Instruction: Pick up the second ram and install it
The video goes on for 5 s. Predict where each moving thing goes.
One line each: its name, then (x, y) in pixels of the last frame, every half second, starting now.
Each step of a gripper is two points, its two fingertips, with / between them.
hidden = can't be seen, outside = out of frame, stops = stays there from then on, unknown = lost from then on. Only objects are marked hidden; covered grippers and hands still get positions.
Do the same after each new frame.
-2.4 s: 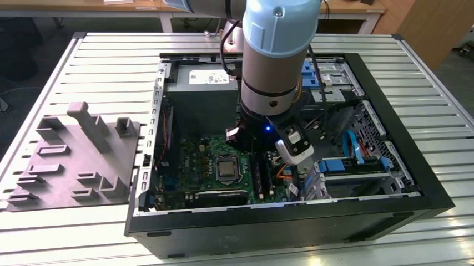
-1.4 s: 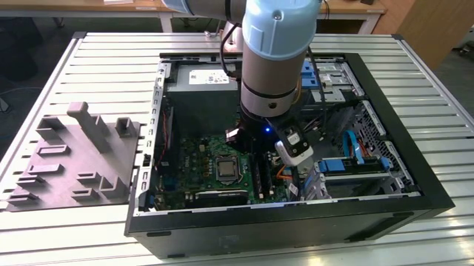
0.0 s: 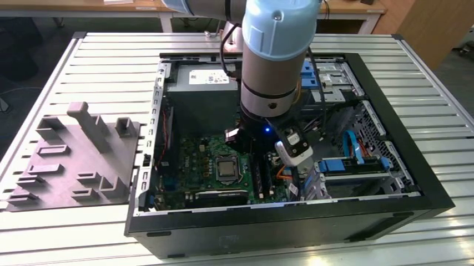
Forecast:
gripper: (261, 162)/(256, 162) (261, 158)/(257, 158) (262, 155)/(258, 155) (262, 155)/(258, 155) (262, 155)/(258, 155) (262, 155)/(258, 155) (262, 155)/(258, 155) (260, 155)/(260, 155) stops

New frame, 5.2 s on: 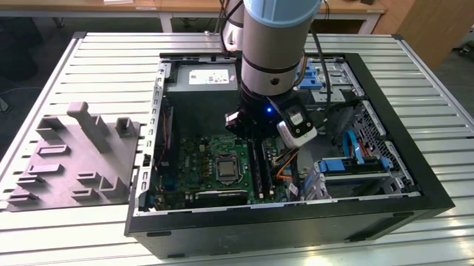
gripper: (259, 149)/(259, 149) (258, 144)/(258, 144) stops

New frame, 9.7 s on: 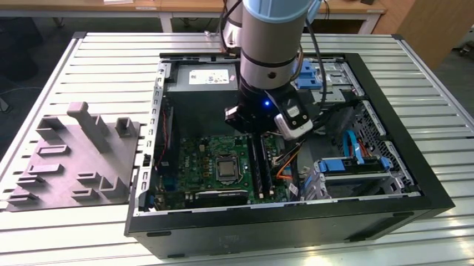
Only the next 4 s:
gripper: (258, 144)/(258, 144) (259, 149)/(258, 149) (259, 154)/(259, 154) (260, 160)/(260, 160) (261, 166)/(261, 166) (262, 168)/(262, 168) (262, 170)/(262, 171) stops

